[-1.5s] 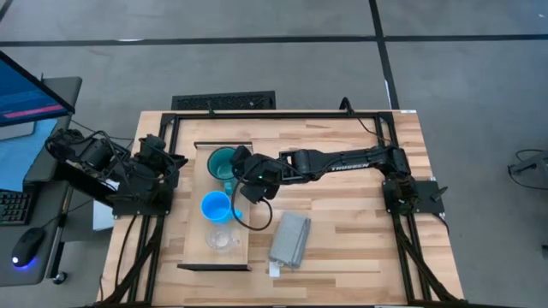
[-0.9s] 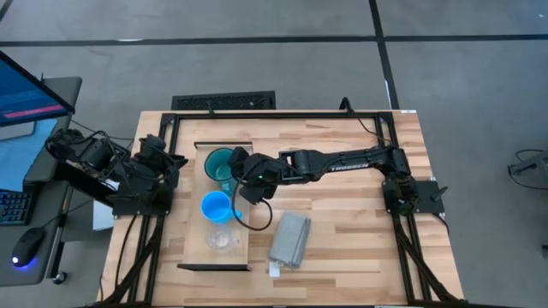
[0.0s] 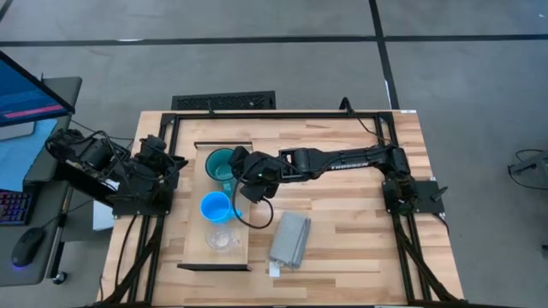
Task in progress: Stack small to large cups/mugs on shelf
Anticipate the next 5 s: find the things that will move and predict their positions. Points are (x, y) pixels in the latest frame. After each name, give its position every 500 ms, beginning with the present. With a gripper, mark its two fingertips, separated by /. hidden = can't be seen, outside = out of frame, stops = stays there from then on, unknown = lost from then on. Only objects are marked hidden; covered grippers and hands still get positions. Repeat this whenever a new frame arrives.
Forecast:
robot's left gripper: (186, 159)/(189, 162) (186, 160)/(189, 163) (186, 161)/(189, 164) (186, 161)/(189, 164) (186, 161)/(189, 164) (186, 161)/(189, 164) (186, 162)/(189, 165) (186, 162)/(189, 165) (185, 153)/(188, 156) (184, 149)/(187, 153) (170, 139)/(171, 141)
robot's right gripper: (237, 174)/(235, 173) (239, 166)/(237, 164) (241, 164)/(239, 162) (241, 165)/(239, 163) (244, 166)/(238, 161) (240, 164)/(234, 158) (242, 156)/(235, 150) (244, 148)/(240, 141) (256, 144)/(256, 134) (242, 155)/(244, 145) (236, 168)/(236, 165)

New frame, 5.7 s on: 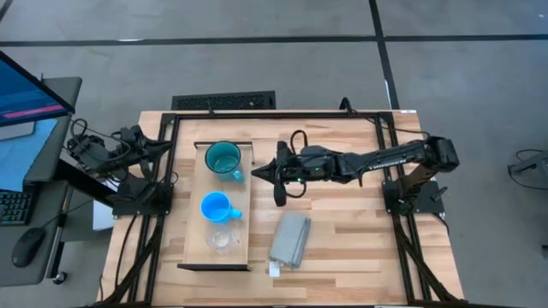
robot's right gripper: (252, 173)/(252, 173) (242, 189)/(242, 188) (240, 188)/(240, 188) (241, 190)/(241, 190) (241, 188)/(241, 188) (240, 190)/(240, 190) (239, 189)/(239, 189) (242, 184)/(242, 184) (244, 180)/(244, 179) (234, 191)/(234, 191) (236, 189)/(236, 189)

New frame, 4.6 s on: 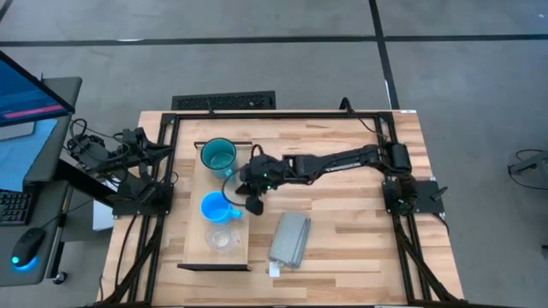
robot's left gripper: (175, 148)/(175, 149) (176, 151)/(176, 153) (176, 151)/(176, 153) (176, 151)/(176, 153) (176, 151)/(176, 153) (176, 152)/(176, 153) (175, 147)/(176, 148) (179, 152)/(180, 154) (181, 154)/(181, 155) (192, 157)/(192, 157) (203, 153)/(203, 153)
robot's right gripper: (236, 192)/(236, 192) (233, 189)/(233, 189) (232, 179)/(232, 179) (238, 167)/(238, 167) (239, 167)/(239, 167) (256, 162)/(256, 162) (270, 158)/(270, 157) (300, 158)/(300, 157) (322, 149)/(322, 148) (325, 140)/(325, 139) (327, 136)/(327, 135)

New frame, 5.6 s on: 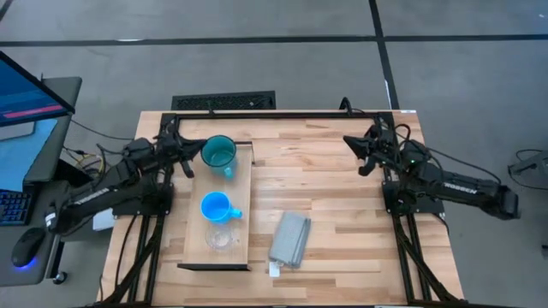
robot's left gripper: (209, 143)/(209, 143) (208, 144)/(208, 144) (206, 152)/(206, 152) (202, 163)/(202, 163) (197, 157)/(197, 157) (194, 145)/(194, 145) (200, 146)/(200, 146) (199, 143)/(199, 143) (205, 148)/(205, 148) stops
robot's right gripper: (344, 137)/(344, 137) (344, 138)/(344, 138) (344, 137)/(344, 137) (344, 137)/(344, 137) (344, 139)/(344, 138) (344, 138)/(345, 138) (347, 140)/(347, 139) (347, 140)/(347, 140) (345, 146)/(345, 145) (345, 146)/(345, 146) (341, 151)/(341, 150)

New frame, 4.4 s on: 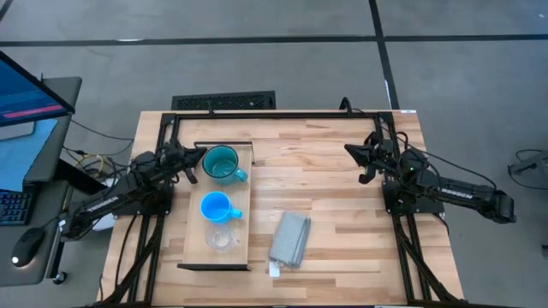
robot's right gripper: (345, 146)/(345, 145) (341, 151)/(341, 150) (340, 153)/(340, 152) (340, 158)/(341, 157) stops

